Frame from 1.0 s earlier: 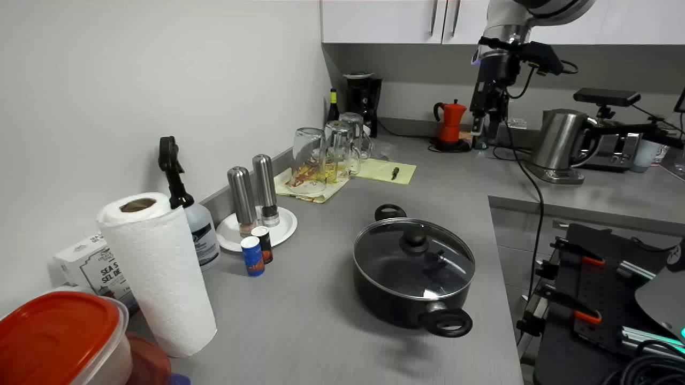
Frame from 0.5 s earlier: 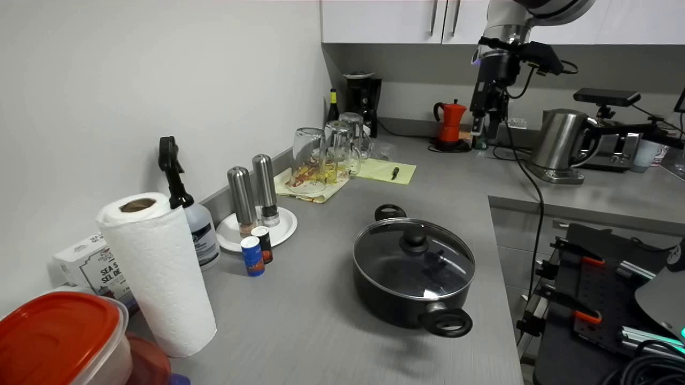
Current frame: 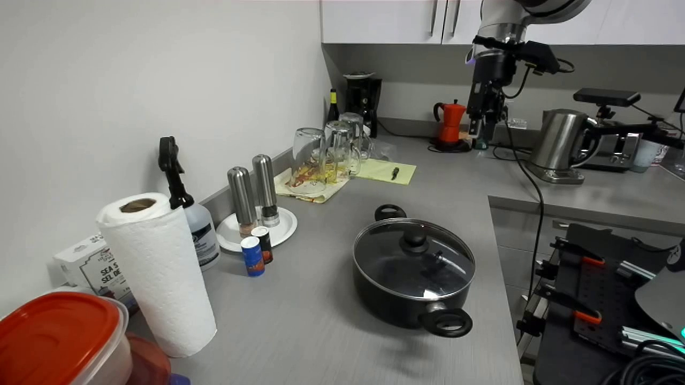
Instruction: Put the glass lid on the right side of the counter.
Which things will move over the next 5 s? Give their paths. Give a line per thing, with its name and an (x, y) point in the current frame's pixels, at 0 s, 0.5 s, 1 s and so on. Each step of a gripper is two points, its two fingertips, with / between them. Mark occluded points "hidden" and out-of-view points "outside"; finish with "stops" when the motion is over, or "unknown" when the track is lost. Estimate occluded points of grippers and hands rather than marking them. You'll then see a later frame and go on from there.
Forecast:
glass lid with black knob: (414, 257) (414, 257) (414, 257) (414, 257) (414, 257) (414, 257) (413, 253) (412, 251) (405, 222) (409, 192) (428, 176)
gripper: (488, 140)/(474, 139) (473, 157)/(461, 160) (454, 179)/(444, 189) (444, 195)/(436, 214) (433, 209)/(423, 234) (420, 219)/(409, 244) (411, 228)/(404, 242) (411, 227)/(404, 240) (405, 196)/(396, 208) (412, 170)/(401, 179) (433, 156)/(421, 162)

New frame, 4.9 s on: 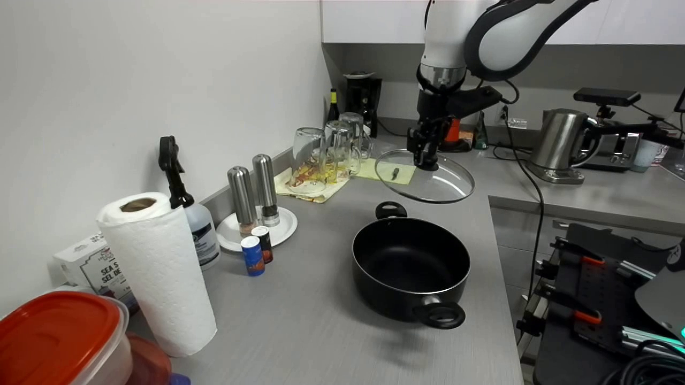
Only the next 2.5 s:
glass lid with black knob: (425, 175) (447, 178) (456, 197) (455, 214) (452, 224) (449, 231)
gripper: (430, 158)/(418, 164) (455, 157)/(441, 161) (464, 183)/(449, 186) (460, 206)/(446, 209) (457, 218)/(442, 220) (456, 218)/(441, 220)

